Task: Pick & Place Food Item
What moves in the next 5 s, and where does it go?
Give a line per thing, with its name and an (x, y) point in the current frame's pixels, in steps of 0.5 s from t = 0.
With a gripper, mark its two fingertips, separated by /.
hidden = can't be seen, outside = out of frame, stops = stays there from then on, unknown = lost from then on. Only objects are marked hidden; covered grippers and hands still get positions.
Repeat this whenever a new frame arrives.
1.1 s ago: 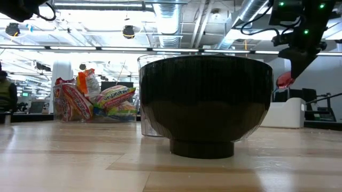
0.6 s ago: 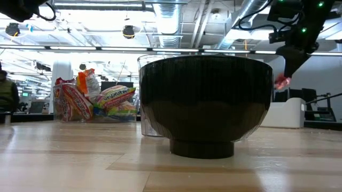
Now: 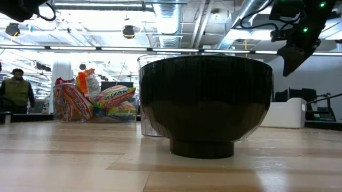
robot's left gripper: outside outside outside outside outside (125, 33)/(125, 33) (102, 27)/(102, 27) (87, 23)/(87, 23) (93, 37)/(93, 37) stops
robot's right gripper: (284, 75)/(290, 71) (285, 75)/(289, 76) (276, 63)/(277, 65) (256, 34)/(256, 34) (256, 30)/(256, 30) (254, 37)/(254, 37) (255, 39)/(255, 39) (255, 39)/(255, 39) (258, 40)/(258, 40) (253, 31)/(253, 31) (270, 41)/(270, 41)

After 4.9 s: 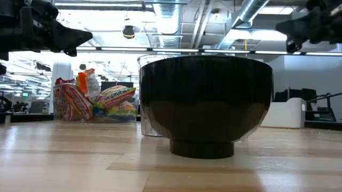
robot's left gripper: (93, 37)/(93, 37) (94, 41)/(94, 41) (97, 54)/(97, 54) (97, 59)/(97, 59) stops
robot's right gripper: (276, 29)/(276, 29) (269, 48)/(269, 48) (268, 53)/(268, 53) stops

